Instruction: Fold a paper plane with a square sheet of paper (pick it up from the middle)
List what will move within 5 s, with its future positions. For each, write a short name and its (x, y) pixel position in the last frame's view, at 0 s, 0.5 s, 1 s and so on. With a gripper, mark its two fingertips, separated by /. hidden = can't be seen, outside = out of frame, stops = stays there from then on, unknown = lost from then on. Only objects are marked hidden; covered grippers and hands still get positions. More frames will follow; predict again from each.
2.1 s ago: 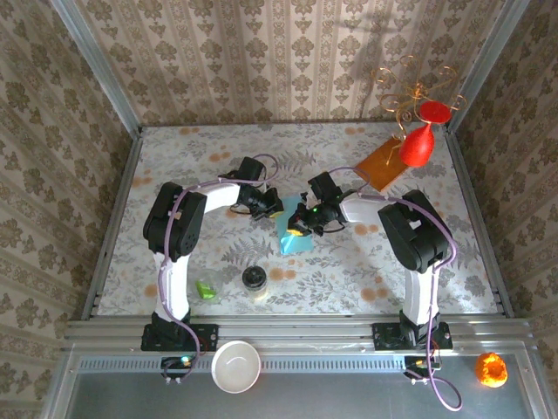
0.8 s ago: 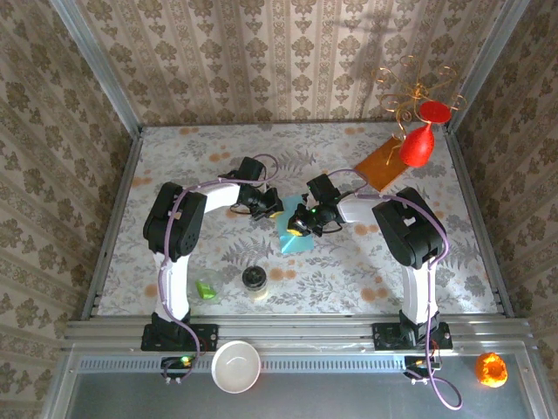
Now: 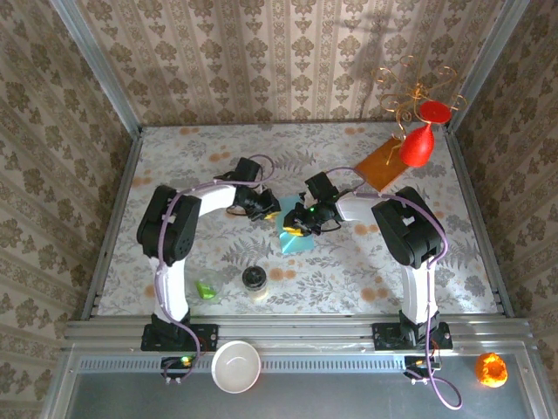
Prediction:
robot's left gripper: (276, 213)/(279, 211) (257, 201)/(262, 197) (282, 216)/(282, 216) (281, 228)/(282, 228) (281, 228)/(281, 228) (281, 229)/(281, 228) (281, 228)/(281, 228) (281, 228)/(282, 228) (283, 224)/(284, 224) stops
robot's right gripper: (286, 227)/(291, 230) (282, 225)/(291, 230) (290, 231)/(291, 231) (290, 231)/(291, 231) (293, 230)/(293, 230) (304, 225)/(305, 225) (299, 218)/(300, 218) (311, 213)/(312, 213) (302, 212)/(303, 212) (296, 227)/(296, 227) (296, 227)/(297, 228)

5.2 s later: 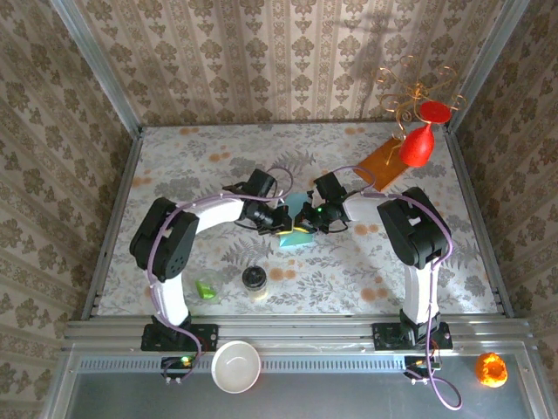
robot's left gripper: (290, 230)/(291, 230) (289, 237)/(290, 237) (289, 240)/(289, 240) (280, 252)/(280, 251) (285, 237)/(285, 237) (285, 244)/(286, 244) (285, 244)/(286, 244) (285, 244)/(286, 244) (286, 244)/(286, 244) (282, 230)/(286, 228) (283, 224)/(287, 222)
robot's right gripper: (296, 227)/(297, 228) (296, 228)/(297, 228) (296, 228)/(296, 228) (296, 228)/(297, 228) (296, 228)/(296, 228) (296, 226)/(296, 227) (293, 234)/(293, 235) (292, 235)/(293, 235) (315, 207)/(316, 208) (309, 211)/(315, 215) (304, 217)/(311, 222)

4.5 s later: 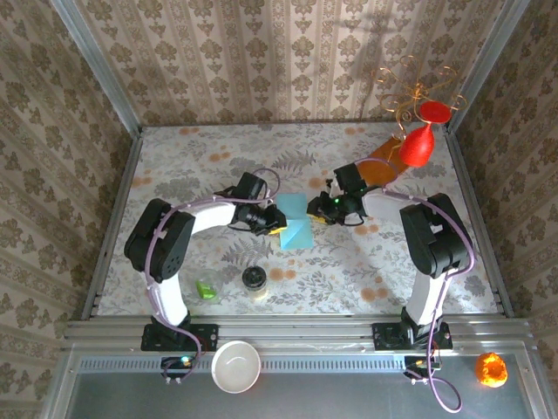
light blue paper sheet: (294, 221) (294, 219) (293, 218) (293, 218) (293, 218) (293, 219) (293, 219) (292, 218) (283, 194) (281, 181) (285, 181)
robot's left gripper: (283, 229)/(287, 227) (283, 224)/(287, 222) (283, 224)/(286, 222) (283, 224)/(286, 222) (283, 224)/(286, 222) (283, 224)/(286, 222) (283, 224)/(286, 222) (278, 223)/(282, 219) (261, 207)/(275, 193) (274, 195)/(279, 182) (276, 190)/(278, 184)
robot's right gripper: (309, 212)/(315, 216) (304, 218)/(311, 222) (301, 225)/(306, 229) (300, 224)/(305, 227) (299, 222)/(304, 226) (298, 221)/(302, 224) (295, 218)/(299, 221) (294, 221)/(295, 221) (287, 191)/(288, 191) (285, 179)/(286, 180) (286, 178)/(287, 179)

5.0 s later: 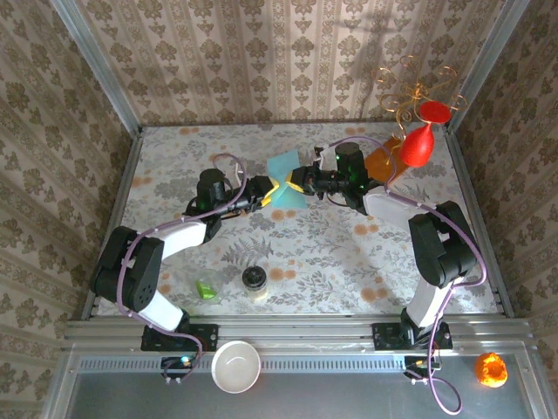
light blue paper sheet: (285, 181) (277, 186) (270, 192) (265, 198) (273, 206) (277, 210) (278, 210) (290, 210) stops
robot's left gripper: (276, 190)/(278, 184) (271, 192)/(271, 190) (252, 186)/(253, 186) (266, 203)/(269, 204) (272, 214)/(287, 212) (221, 224)/(246, 210) (230, 224)/(252, 210) (251, 222)/(270, 211) (268, 231)/(280, 225) (271, 232)/(280, 227) (274, 231)/(282, 226)
robot's right gripper: (286, 178)/(287, 179) (306, 181)/(312, 186) (327, 185)/(336, 191) (339, 200)/(348, 206) (333, 214)/(342, 219) (278, 218)/(287, 221) (276, 221)/(286, 223) (295, 219)/(304, 222) stops

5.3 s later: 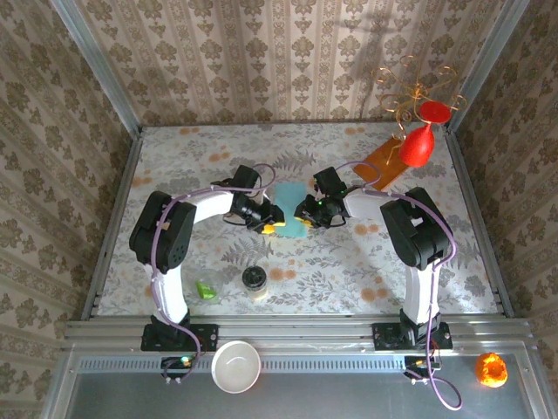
robot's left gripper: (277, 228)/(284, 224) (274, 215)/(279, 211) (269, 219)/(275, 215) (276, 219)/(282, 215) (272, 222)/(279, 218) (275, 235)/(283, 232) (270, 231)/(279, 227) (276, 232)/(284, 228) (274, 232)/(282, 229) (280, 228)/(287, 224) (278, 220)/(284, 216)

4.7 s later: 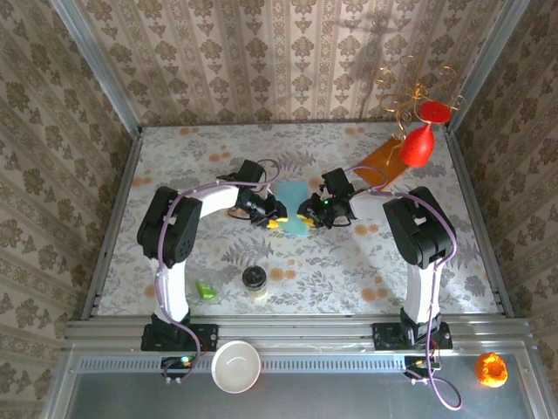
light blue paper sheet: (292, 208) (292, 208) (292, 208) (293, 208) (292, 208) (292, 209) (292, 209) (291, 209) (283, 218) (281, 225) (281, 226)
robot's left gripper: (281, 223)/(287, 220) (280, 220)/(285, 216) (280, 215)/(282, 213) (281, 213)/(281, 213) (283, 213)/(283, 213) (283, 215)/(283, 215) (283, 214)/(284, 214) (282, 215)/(284, 212) (273, 201)/(276, 198) (281, 213)/(283, 212) (281, 213)/(282, 212)
robot's right gripper: (300, 215)/(305, 219) (300, 215)/(306, 219) (298, 212)/(306, 219) (301, 202)/(318, 206) (289, 226)/(308, 213) (289, 237)/(303, 220) (288, 229)/(295, 219) (290, 225)/(291, 224) (286, 236)/(286, 235) (287, 237)/(288, 237) (289, 231)/(290, 231)

